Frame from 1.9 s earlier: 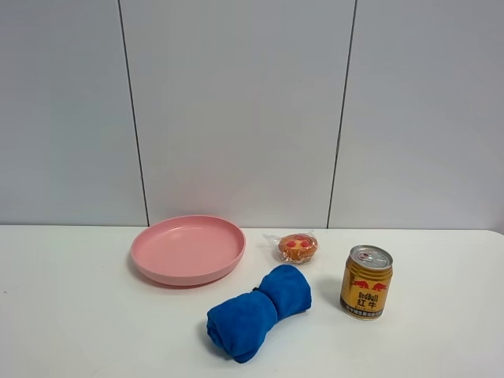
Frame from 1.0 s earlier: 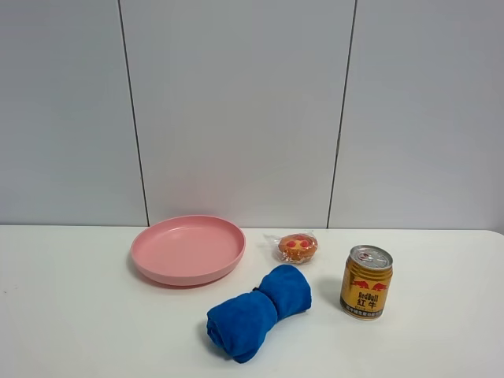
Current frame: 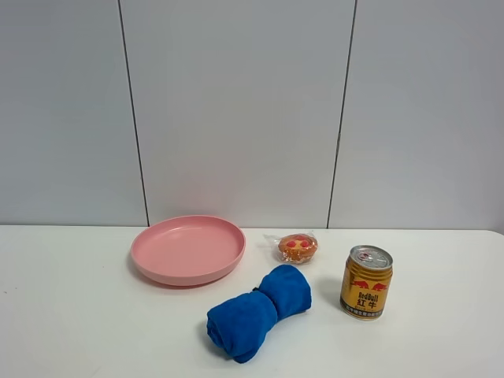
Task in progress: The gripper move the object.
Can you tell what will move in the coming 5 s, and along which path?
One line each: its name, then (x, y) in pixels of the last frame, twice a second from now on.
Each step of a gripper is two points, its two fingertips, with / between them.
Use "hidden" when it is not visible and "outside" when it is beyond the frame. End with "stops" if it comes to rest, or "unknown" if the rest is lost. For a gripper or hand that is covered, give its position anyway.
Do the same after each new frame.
rolled blue towel: (259, 312) (259, 312) (259, 312) (259, 312) (259, 312) (259, 312) (259, 311) (257, 304) (250, 207) (226, 220) (203, 233)
black robot gripper: outside outside (152, 160)/(159, 150) (223, 214)/(229, 207) (284, 281)/(280, 270) (286, 323)/(256, 292) (284, 330)/(253, 302) (271, 314)/(257, 301) (261, 219)/(251, 209) (229, 233)/(224, 222) (197, 247)/(198, 235)

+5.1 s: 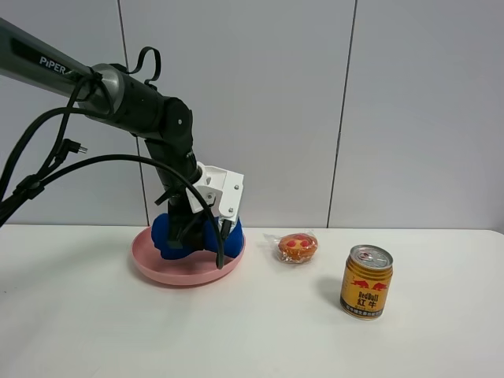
black robot gripper: (189, 250)/(191, 238) (173, 213)/(176, 205) (141, 143)/(145, 138) outside outside outside outside outside outside outside outside

